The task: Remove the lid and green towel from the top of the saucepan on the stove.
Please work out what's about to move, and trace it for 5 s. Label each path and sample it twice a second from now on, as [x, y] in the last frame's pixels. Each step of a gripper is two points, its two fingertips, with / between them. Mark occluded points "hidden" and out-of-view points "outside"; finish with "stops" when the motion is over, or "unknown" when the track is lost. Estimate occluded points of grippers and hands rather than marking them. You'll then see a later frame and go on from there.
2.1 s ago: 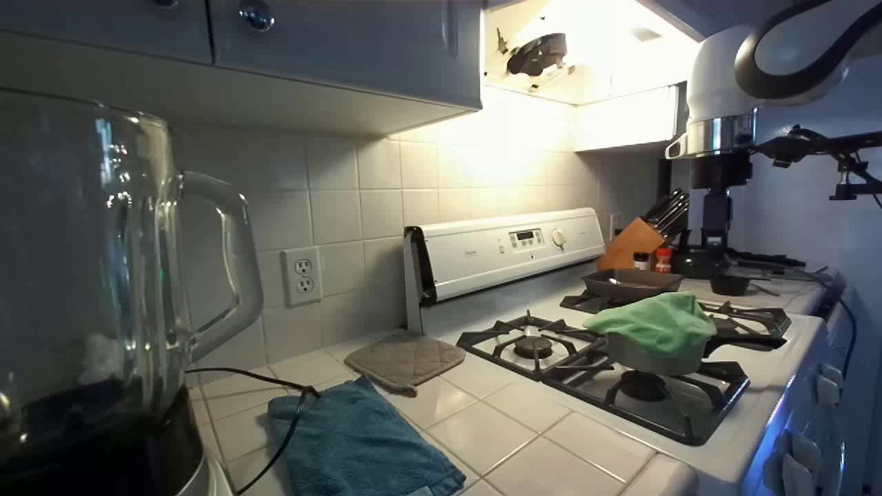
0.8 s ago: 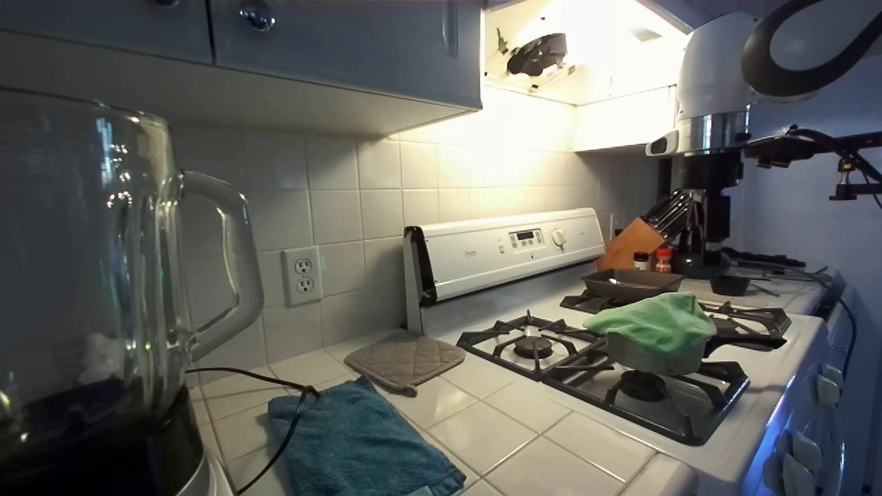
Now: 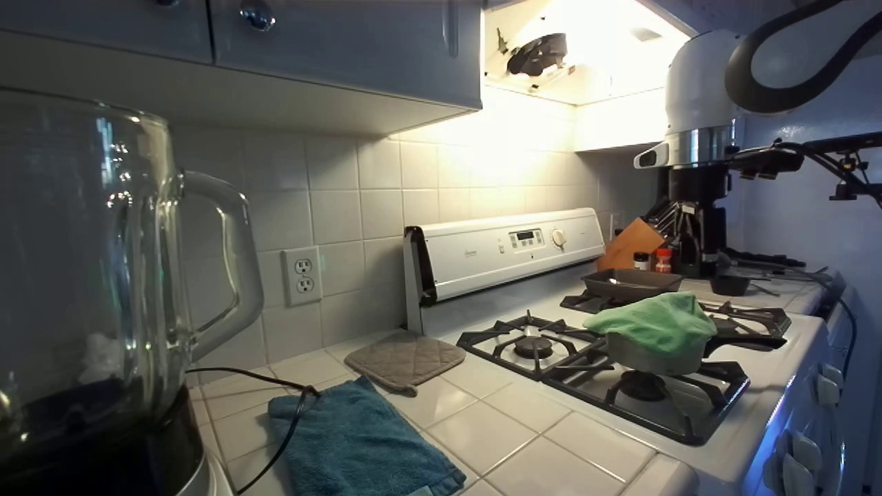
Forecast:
gripper: [689, 264]/[706, 276] [686, 264]/[705, 276] [683, 260]/[706, 272] [677, 268]/[706, 282] [667, 284]/[698, 300] [661, 280]/[687, 295] [658, 287]/[681, 303] [655, 300]/[677, 317] [649, 304]/[670, 322] [646, 301]/[666, 319] [648, 305]/[661, 318]

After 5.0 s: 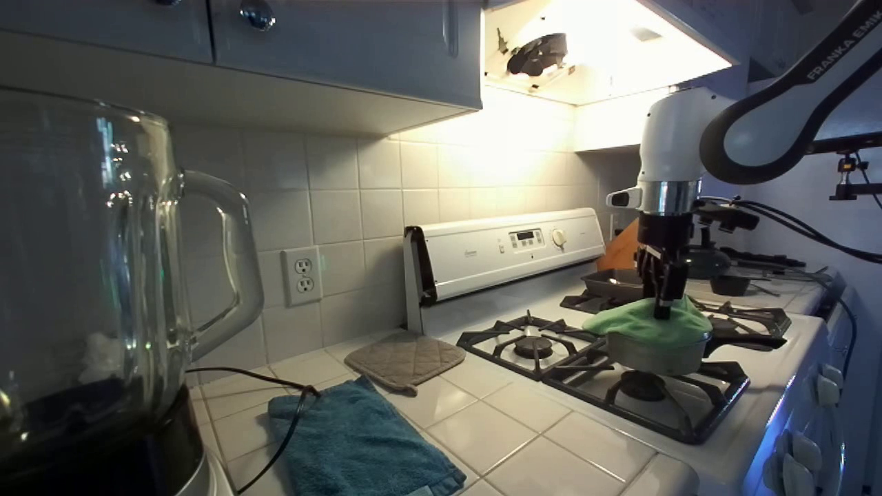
green towel: [650, 320] [648, 319] [645, 317] [641, 311] [635, 307] [618, 301] [599, 307] [580, 325] [563, 352] [562, 386] [560, 409]
glass saucepan lid: [657, 329] [656, 328] [653, 325] [649, 322] [644, 318] [629, 313] [610, 320] [591, 337] [574, 364] [572, 399] [568, 423]
gripper: [648, 305]/[661, 318] [650, 311]/[655, 317] [649, 311]/[654, 317] [645, 304]/[650, 311] [637, 298]/[643, 304] [621, 289]/[629, 297] [600, 288]/[610, 296] [579, 307]/[591, 315] [561, 333]/[574, 341] [557, 363]/[573, 372] [553, 386]/[570, 395]

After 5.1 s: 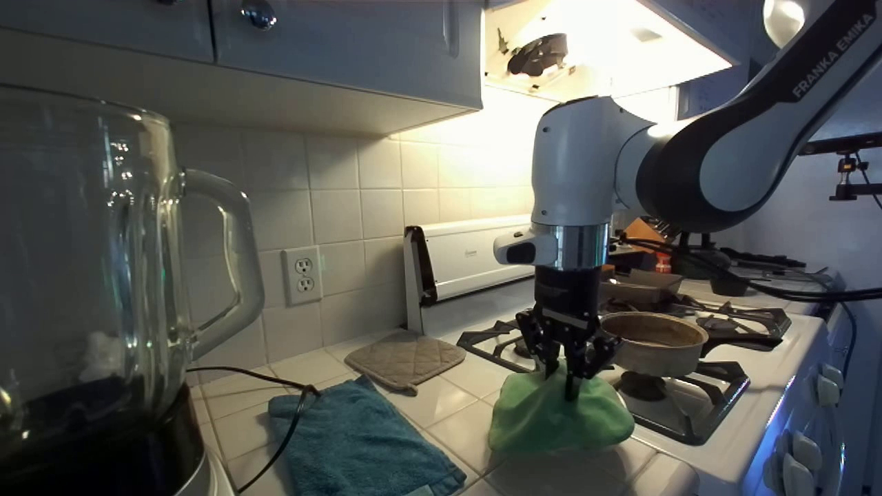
green towel: [560, 412] [556, 423] [550, 430] [542, 431] [525, 426] [518, 423] stops
glass saucepan lid: [568, 426] [565, 437] [559, 443] [550, 445] [534, 439] [528, 437] stops
gripper: [552, 388]/[569, 396] [548, 399]/[565, 408] [544, 407]/[561, 416] [538, 407]/[555, 416] [522, 404]/[538, 414] [512, 397]/[527, 407] [503, 384]/[539, 408] [493, 362]/[542, 396] [522, 318]/[562, 344] [544, 277]/[566, 293] [569, 270]/[572, 284]

